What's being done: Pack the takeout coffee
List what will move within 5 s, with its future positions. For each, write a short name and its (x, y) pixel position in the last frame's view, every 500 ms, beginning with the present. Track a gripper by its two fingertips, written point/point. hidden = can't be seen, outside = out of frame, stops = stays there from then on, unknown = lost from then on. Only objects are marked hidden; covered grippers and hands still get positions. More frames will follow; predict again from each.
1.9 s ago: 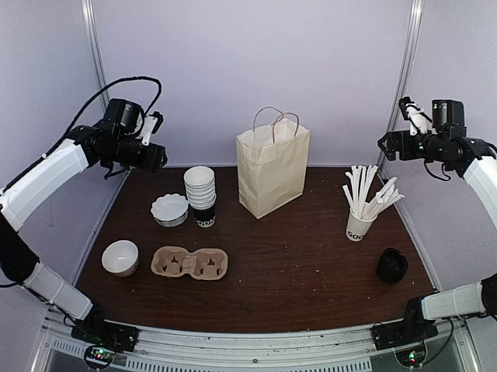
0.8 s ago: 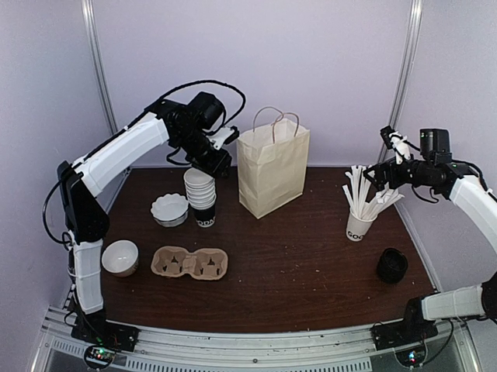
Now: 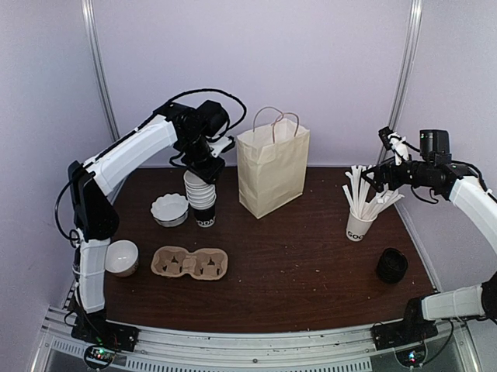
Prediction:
black paper coffee cup: (200, 187) (200, 187) (197, 183) (195, 174) (201, 156) (228, 159) (252, 207) (273, 253) (274, 262) (274, 266) (275, 266)
robot's left gripper: (206, 177)/(216, 183) (208, 181)/(211, 183) (208, 182)/(208, 182) (204, 170)/(205, 170) (211, 152)/(211, 153) (228, 152)/(228, 152) (263, 217)/(263, 218) (282, 254)/(282, 254) (281, 270)/(281, 271) (284, 265)/(287, 275) (275, 221)/(282, 247)
robot's right gripper: (362, 174)/(382, 164) (362, 174)/(381, 164) (362, 175)/(380, 165) (355, 160)/(372, 149) (354, 171)/(370, 159) (356, 172)/(373, 160) (363, 177)/(381, 167) (363, 177)/(380, 166) (363, 177)/(380, 167) (362, 178)/(379, 168) (382, 151)/(403, 139)

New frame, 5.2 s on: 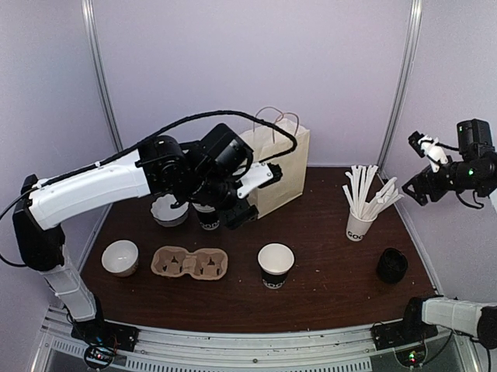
black plastic lid: (394, 260) (394, 260) (394, 260) (394, 260) (394, 260) (394, 258) (394, 258) (393, 258) (393, 256) (389, 249) (372, 232)
robot's left gripper: (243, 195)/(255, 218) (218, 180)/(234, 199) (217, 183)/(233, 202) (217, 182)/(234, 201) (218, 182)/(234, 201) (218, 182)/(234, 202) (219, 183)/(234, 202) (219, 183)/(235, 203) (219, 183)/(235, 203) (224, 187)/(238, 206) (260, 200)/(269, 229)
robot's right gripper: (403, 188)/(423, 172) (416, 257)/(422, 244) (397, 275)/(400, 263) (389, 269)/(392, 259) (386, 270)/(388, 263) (391, 267)/(392, 262) (388, 271)/(392, 262) (385, 266)/(388, 260) (390, 263)/(391, 260) (398, 262)/(399, 260) (375, 239)/(376, 236)

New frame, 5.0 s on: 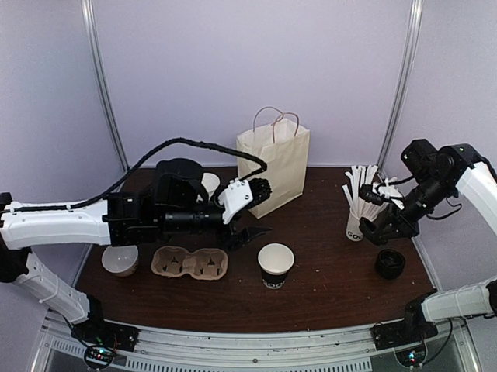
black plastic lid: (370, 231) (338, 196) (328, 179) (332, 177) (332, 178) (330, 178) (310, 177) (281, 205) (273, 237) (272, 248) (273, 249)
robot's left gripper: (260, 200)/(269, 229) (285, 174)/(307, 208) (310, 171)/(333, 210) (316, 164)/(341, 201) (316, 166)/(342, 200) (318, 165)/(342, 194) (299, 170)/(321, 199) (273, 194)/(287, 224) (261, 228)/(269, 257) (263, 233)/(270, 260) (266, 237)/(273, 262)
robot's right gripper: (375, 239)/(376, 236) (340, 193)/(339, 192) (338, 181)/(337, 180) (341, 180)/(339, 179) (340, 179)/(339, 179) (340, 179)/(339, 179) (349, 176)/(345, 170) (348, 204)/(350, 193) (346, 213)/(348, 201) (344, 215)/(348, 202) (348, 213)/(354, 199)

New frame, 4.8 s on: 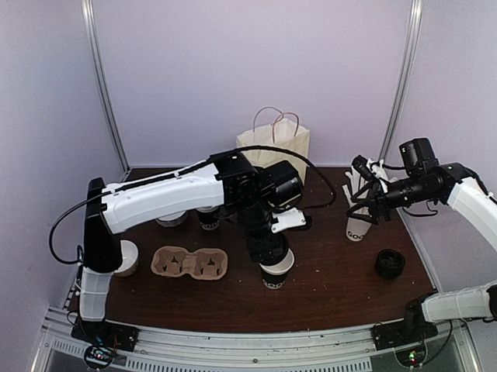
black plastic lid: (272, 248) (274, 250) (276, 255) (280, 256) stops
robot's left gripper: (264, 235)/(271, 261) (268, 238)/(274, 263) (271, 244)/(277, 269) (270, 242)/(278, 272) (272, 237)/(279, 268) (216, 184)/(232, 214) (189, 171)/(213, 197) (180, 159)/(208, 183) stops
robot's right gripper: (347, 214)/(352, 200) (349, 212)/(354, 199) (348, 213)/(354, 200) (348, 213)/(354, 200) (348, 214)/(354, 201) (329, 215)/(331, 195) (303, 258)/(297, 232) (294, 262)/(287, 235) (291, 265)/(283, 239) (288, 265)/(282, 241) (287, 264)/(280, 238)

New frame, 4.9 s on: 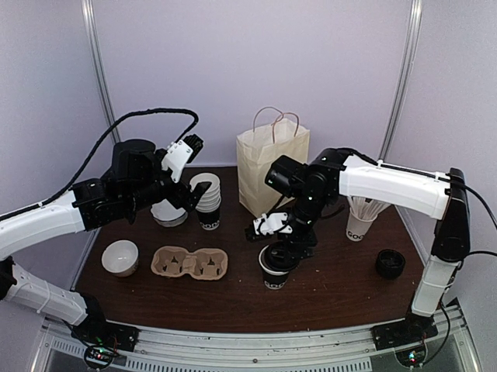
robot's right gripper: (287, 265)/(281, 239) (286, 266)/(279, 236) (286, 267)/(279, 240) (286, 267)/(280, 240) (286, 270)/(279, 242) (285, 269)/(279, 244) (278, 265)/(270, 241) (281, 270)/(274, 246) (282, 267)/(275, 242) stops

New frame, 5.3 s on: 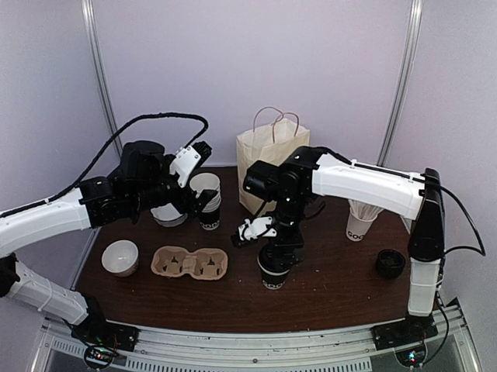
robot's left gripper: (191, 167)/(215, 193) (209, 178)/(231, 194) (234, 229)/(257, 240) (242, 239)/(265, 246) (245, 245)/(267, 250) (243, 244)/(264, 249) (242, 248)/(259, 250) (249, 254)/(260, 254) (255, 257)/(262, 257) (260, 255)/(263, 255) (256, 253)/(265, 253)
robot's right gripper: (281, 270)/(273, 240) (307, 222)/(312, 192) (296, 244)/(303, 231) (288, 252)/(293, 246) (284, 255)/(288, 251) (282, 256)/(286, 252) (282, 257)/(286, 253) (283, 257)/(287, 253) (284, 258)/(288, 254) (285, 258)/(289, 255) (287, 255)/(291, 253)

